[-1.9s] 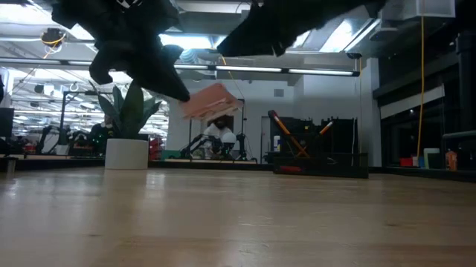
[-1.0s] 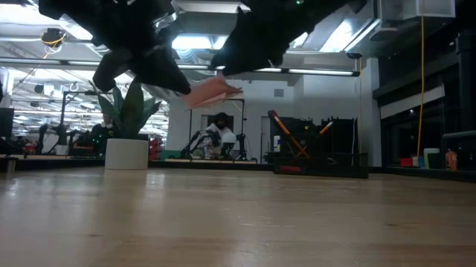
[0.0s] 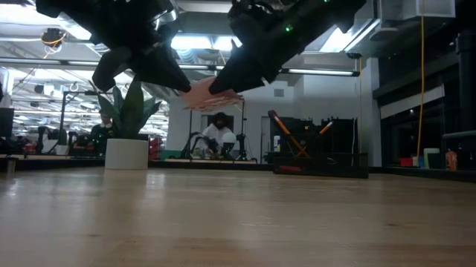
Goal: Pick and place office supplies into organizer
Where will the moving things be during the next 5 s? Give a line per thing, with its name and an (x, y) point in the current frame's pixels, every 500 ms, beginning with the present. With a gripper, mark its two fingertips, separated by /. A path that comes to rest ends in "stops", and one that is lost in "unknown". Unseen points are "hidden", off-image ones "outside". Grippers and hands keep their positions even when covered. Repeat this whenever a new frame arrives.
pink sticky note pad: (212, 95) (213, 101) (214, 106) (248, 99) (291, 92) (328, 106) (340, 124) (343, 134) (344, 145) (345, 154) (344, 154)
robot's left gripper: (189, 88)/(189, 89) (189, 88)/(189, 89) (188, 89)/(187, 90) (182, 66)/(181, 68) (170, 64)/(170, 64) (174, 66)/(174, 66) (177, 68)/(177, 68) (181, 73)/(181, 73) stops
robot's right gripper: (211, 92)/(219, 95) (214, 92)/(215, 92) (215, 92)/(215, 92) (245, 78)/(245, 78) (293, 79)/(293, 79) (337, 100)/(337, 100) (345, 121)/(345, 121) (345, 129)/(345, 129) (343, 146)/(343, 146) (341, 149)/(340, 144) (343, 149)/(342, 142)

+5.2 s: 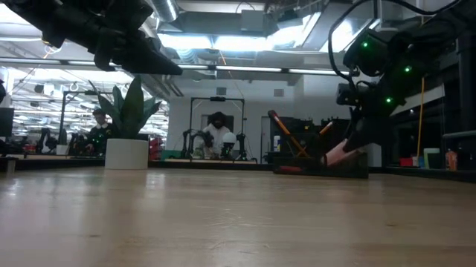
pink sticky note pad: (343, 154) (342, 167) stops
robot's left gripper: (181, 73)/(181, 73) (181, 73)/(181, 73) (180, 67)/(180, 67) (167, 55)/(167, 55) (149, 40)/(149, 40) (132, 36)/(132, 36) (134, 53)/(134, 53) (133, 58)/(133, 58) (133, 64)/(133, 64) (132, 75)/(132, 75) (127, 64)/(127, 64)
robot's right gripper: (344, 150)/(343, 142) (338, 142)/(340, 135) (316, 109)/(318, 108) (317, 98)/(317, 98) (301, 88)/(301, 88) (294, 71)/(294, 71) (294, 48)/(294, 48) (341, 34)/(341, 34) (356, 68)/(356, 68) (356, 74)/(356, 75) (356, 65)/(355, 65)

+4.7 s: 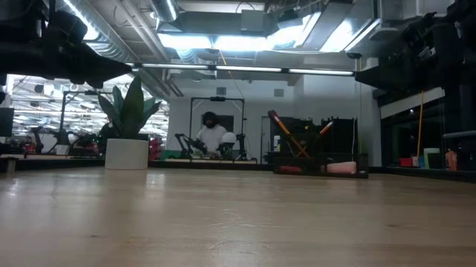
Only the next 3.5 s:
robot's right gripper: (355, 77)/(355, 77) (364, 48)/(363, 48) (365, 50)/(364, 51) (368, 79)/(368, 79) (394, 54)/(393, 54) (389, 60)/(388, 60) stops

